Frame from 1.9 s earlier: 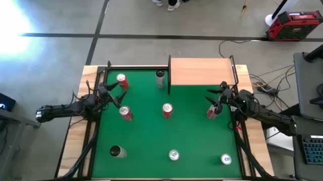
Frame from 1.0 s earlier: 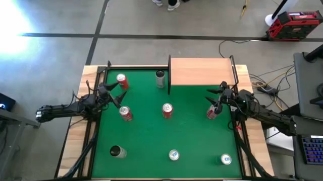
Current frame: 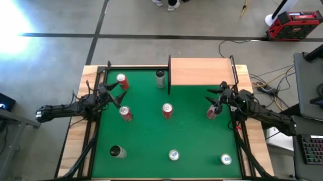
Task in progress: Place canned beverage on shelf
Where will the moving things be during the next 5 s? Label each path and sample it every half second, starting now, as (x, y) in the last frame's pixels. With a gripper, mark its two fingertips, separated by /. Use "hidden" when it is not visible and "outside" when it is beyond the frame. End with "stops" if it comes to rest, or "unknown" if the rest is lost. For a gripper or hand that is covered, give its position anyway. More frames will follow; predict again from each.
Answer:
robot's right gripper: (205, 97)/(206, 91) (205, 97)/(206, 91) (205, 96)/(207, 90) (205, 96)/(207, 89) (205, 96)/(207, 90) (205, 95)/(206, 91) (205, 94)/(206, 92) (210, 84)/(211, 82) (208, 87)/(212, 86) (213, 98)/(219, 98) (214, 103)/(222, 103)

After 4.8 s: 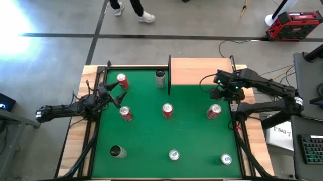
robot's right gripper: (215, 100)/(221, 100) (212, 105)/(223, 105) (210, 112)/(221, 108) (208, 112)/(219, 108) (208, 111)/(217, 109) (206, 108)/(215, 111) (206, 105)/(212, 111) (202, 106)/(214, 111) (201, 110)/(210, 105) (203, 111)/(209, 102) (202, 108)/(211, 104)

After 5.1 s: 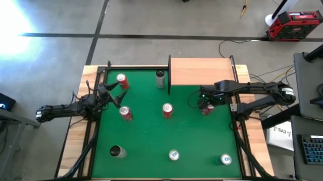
robot's right gripper: (202, 106)/(211, 105) (204, 104)/(211, 111) (200, 102)/(212, 107) (198, 109)/(208, 104) (201, 109)/(210, 107) (203, 106)/(211, 112) (204, 104)/(209, 112) (201, 102)/(210, 110) (201, 110)/(210, 104) (200, 107)/(210, 102) (202, 104)/(211, 105)

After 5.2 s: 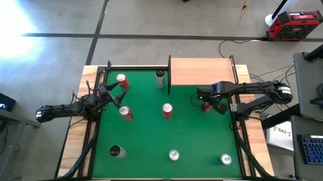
robot's right gripper: (203, 102)/(210, 108) (203, 103)/(209, 112) (201, 102)/(211, 106) (199, 104)/(211, 107) (199, 107)/(210, 104) (200, 109)/(212, 106) (201, 108)/(210, 107) (200, 108)/(209, 107) (199, 108)/(210, 107) (198, 105)/(211, 105) (198, 104)/(209, 105)

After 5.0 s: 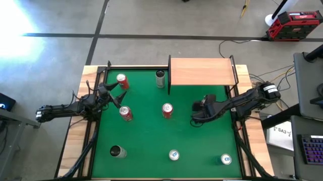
red Dr Pepper can: (204, 104) (206, 104) (214, 94) (224, 81) (223, 69) (226, 63) (226, 60) stops
robot's right gripper: (198, 104)/(209, 105) (201, 106)/(211, 107) (207, 92)/(217, 93) (216, 72)/(226, 75) (219, 63)/(228, 68) (222, 57)/(231, 63) (223, 54)/(231, 60) (223, 53)/(231, 59) (223, 53)/(232, 59) (220, 57)/(231, 63) (212, 78)/(225, 82)

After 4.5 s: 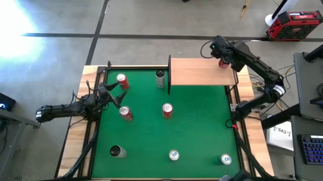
green soda can: (224, 159) (224, 159) (224, 159) (224, 159) (224, 159) (224, 159) (224, 159) (222, 156) (213, 137) (201, 116) (189, 104)
robot's right gripper: (220, 57)/(231, 63) (212, 78)/(225, 82) (206, 106)/(219, 107) (217, 135)/(231, 138) (219, 155)/(234, 157) (219, 160)/(233, 164) (219, 159)/(232, 164) (219, 159)/(228, 162) (206, 131)/(214, 133) (194, 107)/(201, 108) (183, 104)/(191, 104)

